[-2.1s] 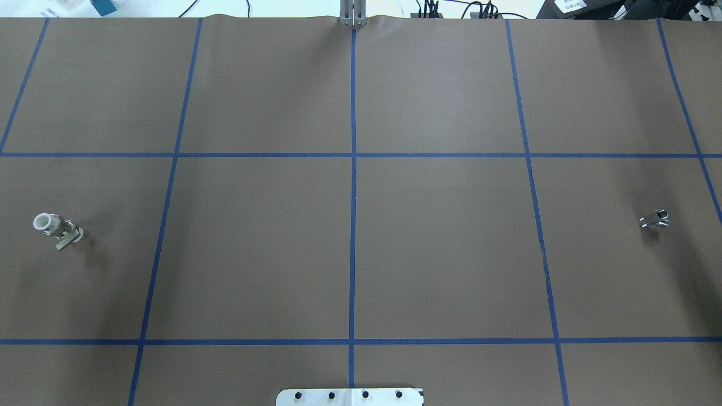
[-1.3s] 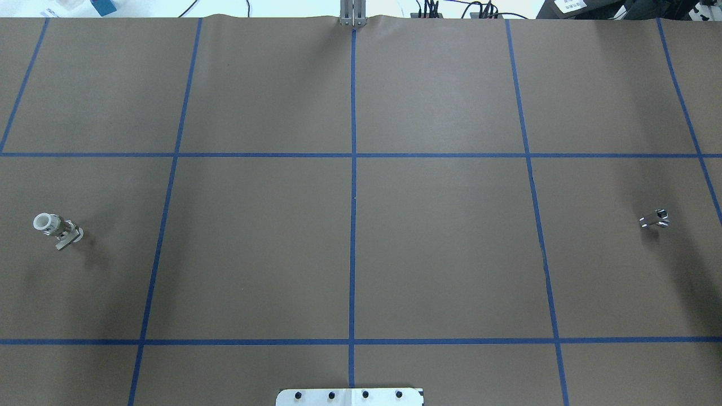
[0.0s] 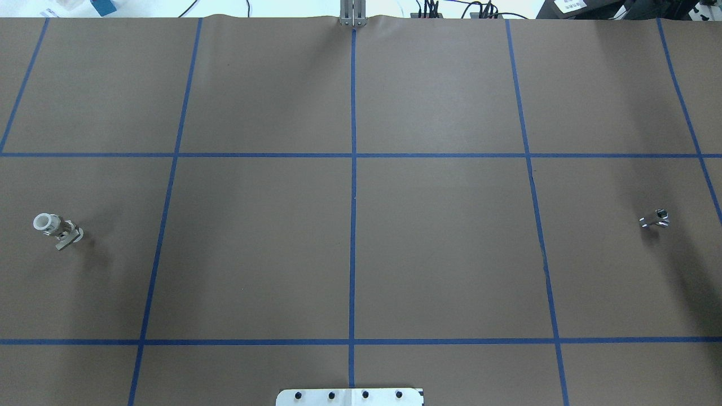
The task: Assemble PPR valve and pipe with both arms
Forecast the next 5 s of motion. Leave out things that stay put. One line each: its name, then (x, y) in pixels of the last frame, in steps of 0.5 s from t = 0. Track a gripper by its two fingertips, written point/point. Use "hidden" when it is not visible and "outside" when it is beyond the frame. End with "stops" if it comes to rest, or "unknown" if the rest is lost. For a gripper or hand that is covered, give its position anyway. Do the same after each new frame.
white PPR valve with handle: (59, 230) (59, 230) (59, 230) (59, 230) (59, 230) (59, 230) (59, 230) (59, 230) (60, 227) (63, 218) (110, 181)
robot's left gripper: outside (9, 204)/(54, 209) (28, 218)/(70, 222) (29, 221)/(70, 224) (33, 224)/(67, 226) (34, 225)/(65, 228) (35, 226)/(65, 228) (32, 226)/(61, 228) (33, 225)/(57, 227) (38, 214)/(56, 215) (83, 173)/(102, 173)

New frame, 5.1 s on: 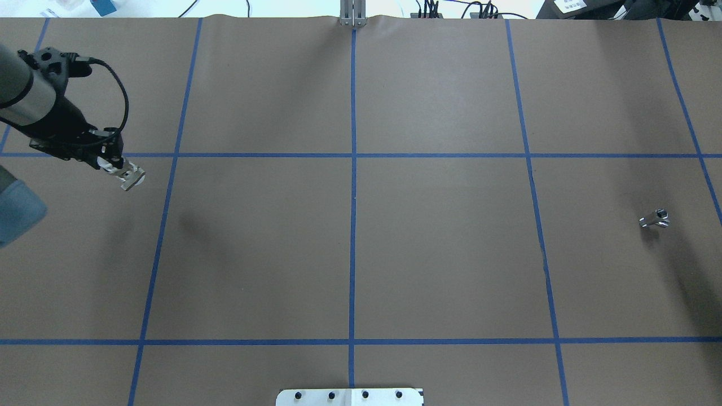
white PPR valve with handle: (122, 171) (233, 179) (328, 188) (356, 196) (359, 201) stops
robot's left gripper: (102, 165)/(121, 165) (222, 176)/(240, 174) (319, 182)/(337, 179) (347, 193)/(364, 191) (345, 194)/(363, 192) (345, 198)/(362, 196) (344, 199)/(361, 197) (338, 199)/(366, 196) (319, 186)/(361, 180) (225, 178)/(270, 174) (128, 167)/(173, 166)
robot's right gripper: outside outside outside outside outside outside outside outside outside (676, 193)/(714, 187) (645, 214)/(680, 207)

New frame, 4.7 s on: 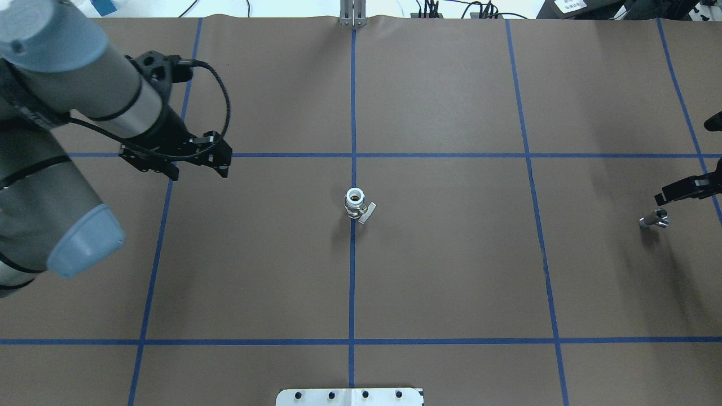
small chrome pipe fitting: (654, 220) (654, 220) (654, 220) (654, 220) (654, 220) (629, 201) (605, 182) (544, 165) (440, 147) (371, 154) (355, 177)
robot's left gripper: (179, 174)/(224, 171) (119, 166)/(164, 166) (116, 166)/(161, 167) (116, 167)/(162, 167) (117, 167)/(162, 168) (116, 167)/(161, 167) (116, 167)/(161, 167) (109, 169)/(154, 169) (100, 169)/(144, 171) (94, 169)/(138, 173) (94, 169)/(138, 173)
robot's right gripper: (657, 201)/(694, 195) (644, 217)/(677, 210) (643, 218)/(674, 211) (641, 221)/(671, 214) (646, 219)/(665, 214) (647, 215)/(658, 213) (624, 196)/(636, 194) (540, 148)/(552, 147) (435, 137)/(449, 138) (358, 150)/(373, 152) (346, 175)/(360, 176)

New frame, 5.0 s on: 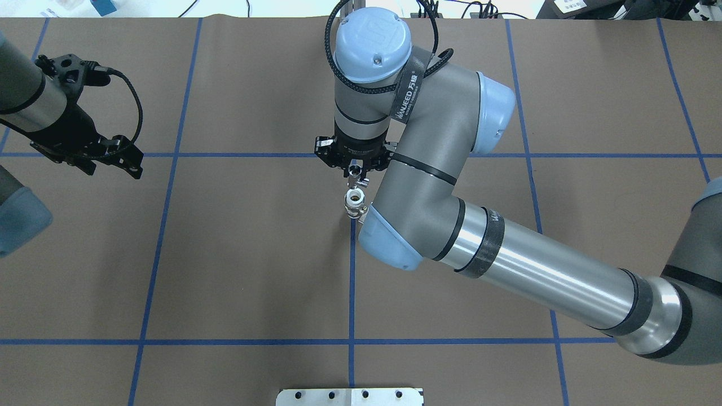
robot's right gripper: (346, 174)/(361, 175) (345, 183)/(360, 184) (347, 183)/(361, 183) (348, 184)/(362, 184) stops

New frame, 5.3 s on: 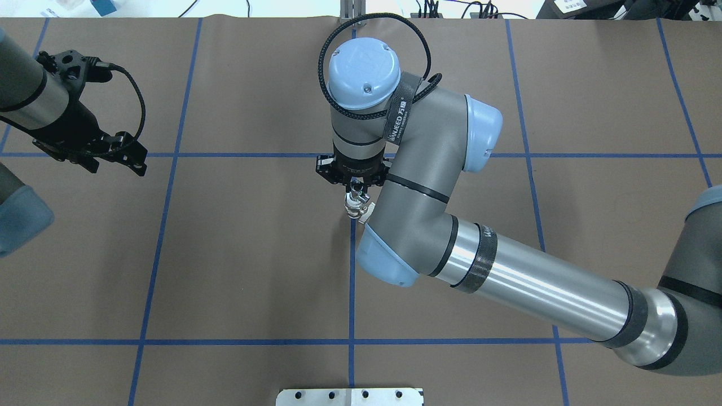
robot's left gripper: (97, 167)/(142, 170) (97, 167)/(142, 170) (98, 167)/(142, 170) (98, 167)/(142, 170) (97, 167)/(142, 170) (97, 167)/(142, 170) (52, 157)/(98, 164) outside outside outside outside
robot's right gripper: (348, 190)/(362, 190) (347, 192)/(361, 193) (347, 193)/(361, 194) (341, 194)/(367, 194) (331, 191)/(378, 193) (376, 179)/(424, 182) (481, 148)/(528, 146) (593, 142)/(637, 138) (670, 149)/(714, 143) (705, 150)/outside (711, 155)/outside

